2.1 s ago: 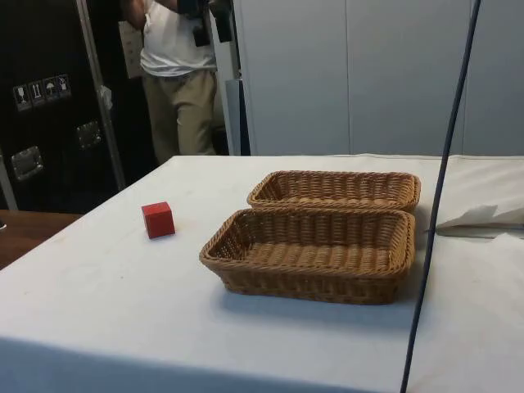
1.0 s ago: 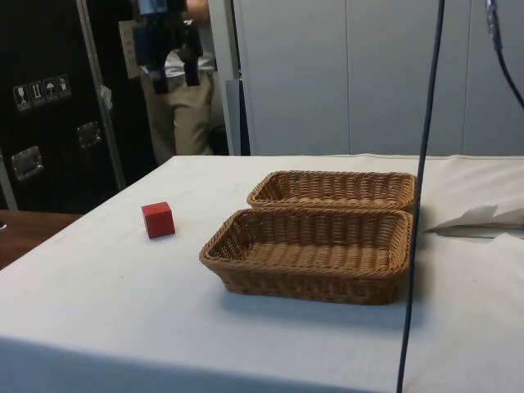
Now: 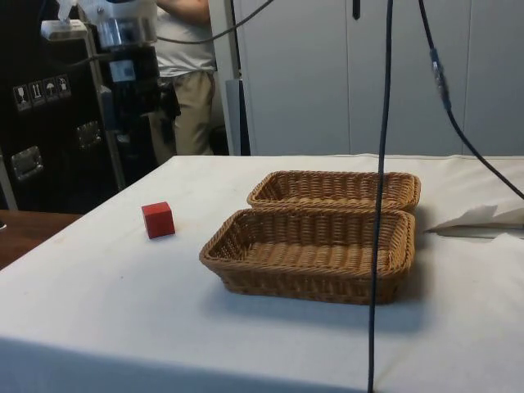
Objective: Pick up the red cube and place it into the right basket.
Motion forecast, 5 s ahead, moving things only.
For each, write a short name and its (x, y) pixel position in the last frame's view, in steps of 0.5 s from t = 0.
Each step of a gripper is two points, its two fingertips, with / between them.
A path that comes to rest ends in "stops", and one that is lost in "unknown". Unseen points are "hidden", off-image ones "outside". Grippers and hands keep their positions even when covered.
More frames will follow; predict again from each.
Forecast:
red cube: (158, 220) (158, 220) (158, 220) (158, 220) (158, 220) (157, 221) (156, 217) (155, 205) (159, 182) (167, 153) (179, 129)
black two-finger gripper: (126, 156)/(169, 142) (124, 165)/(170, 150) (123, 188)/(169, 172) (131, 211)/(176, 194) (133, 230)/(178, 212) (135, 237)/(173, 221) (142, 231)/(170, 218) (142, 219)/(168, 206) (145, 196)/(172, 183) (152, 168)/(179, 155) (163, 143)/(192, 131)

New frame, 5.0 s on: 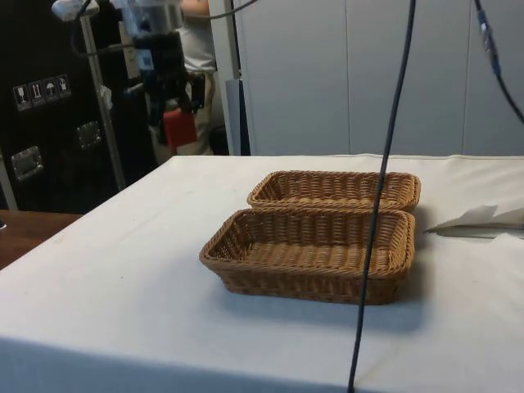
red cube: (179, 129) (192, 114) (207, 115) (234, 119) (260, 123) (273, 136) (296, 160) (312, 175) (329, 190) (328, 194) (328, 194)
black two-finger gripper: (163, 143)/(192, 131) (176, 129)/(206, 119) (188, 129)/(220, 120) (217, 133)/(246, 125) (242, 137)/(270, 129) (259, 151)/(283, 140) (282, 175)/(305, 164) (300, 190)/(321, 178) (318, 204)/(338, 192) (312, 203)/(339, 185) (303, 189)/(329, 172)

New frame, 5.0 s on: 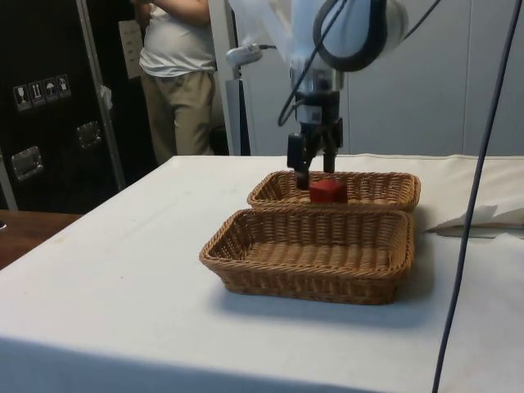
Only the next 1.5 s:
black two-finger gripper: (303, 189)/(329, 172) (287, 176)/(312, 160) (270, 163)/(294, 149) (254, 151)/(277, 138)

